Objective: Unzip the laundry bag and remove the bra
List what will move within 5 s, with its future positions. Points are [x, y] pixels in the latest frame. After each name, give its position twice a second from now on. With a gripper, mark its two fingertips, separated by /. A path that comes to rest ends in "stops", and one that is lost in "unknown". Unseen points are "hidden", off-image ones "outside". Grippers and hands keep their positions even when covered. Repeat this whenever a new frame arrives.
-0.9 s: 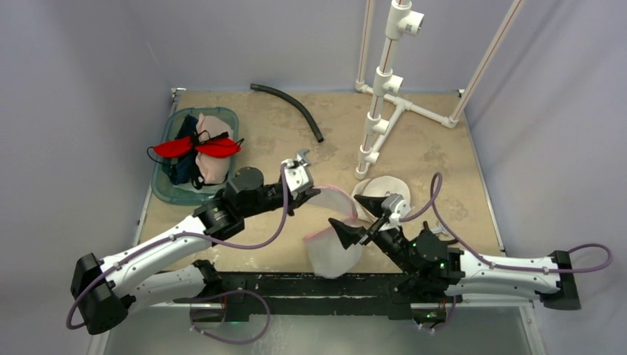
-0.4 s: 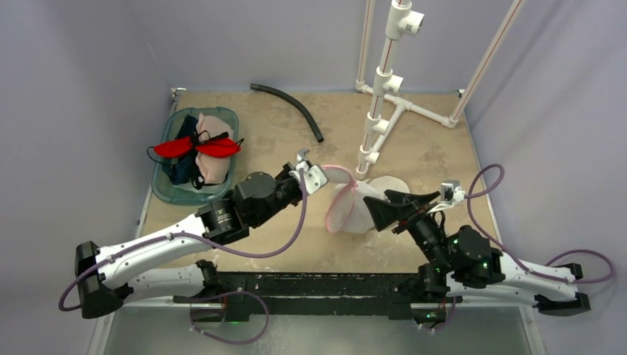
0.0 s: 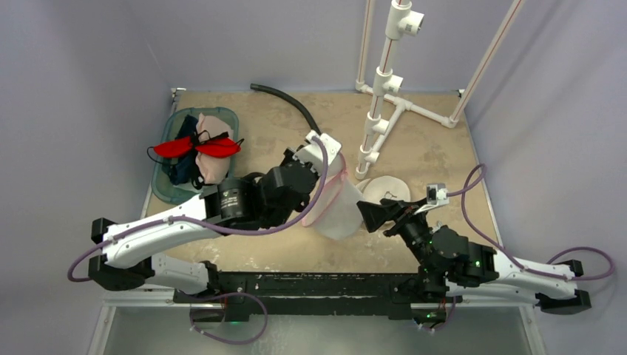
white mesh laundry bag with pink trim: [332, 201] [333, 212] [332, 210] [333, 206] [332, 210] hidden [328, 213] [329, 214] [332, 216] [323, 216] [320, 217]
robot's left gripper: [305, 160]/[306, 160] [293, 185]/[294, 186] [303, 188]/[304, 188] [321, 195]/[325, 198] [326, 196]/[339, 207] [318, 188]/[341, 204] [275, 197]/[294, 199] [277, 208]/[294, 208] [277, 214]/[296, 213] [275, 213]/[293, 212] [265, 214]/[285, 213]
robot's right gripper: [358, 201]/[380, 199] [342, 213]/[367, 212] [346, 213]/[369, 218] [365, 207]/[388, 218] [368, 208]/[391, 218] [362, 206]/[386, 215] [318, 196]/[327, 195] [338, 204]/[343, 204] [345, 207]/[352, 208] [331, 211]/[337, 211] [326, 197]/[348, 197]

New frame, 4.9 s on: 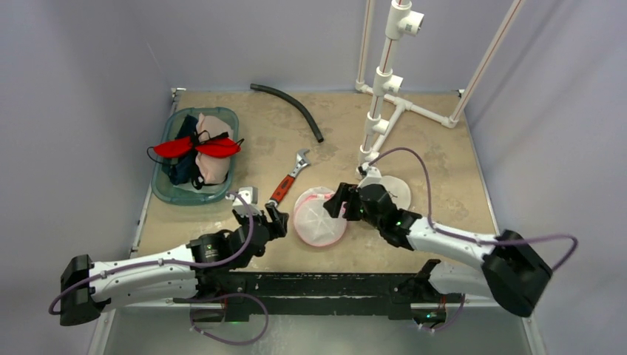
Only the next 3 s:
robot's left gripper: [267, 215]/[287, 213] [244, 202]/[268, 199] [218, 189]/[250, 182] [196, 171]/[224, 159] [210, 175]/[239, 173] [203, 170]/[231, 166] [201, 166]/[229, 160]
robot's right gripper: [325, 204]/[343, 204] [364, 176]/[387, 180] [387, 166]/[408, 175] [391, 153]/[419, 164] [417, 166]/[444, 177] [405, 170]/[432, 175] [405, 160]/[433, 165]

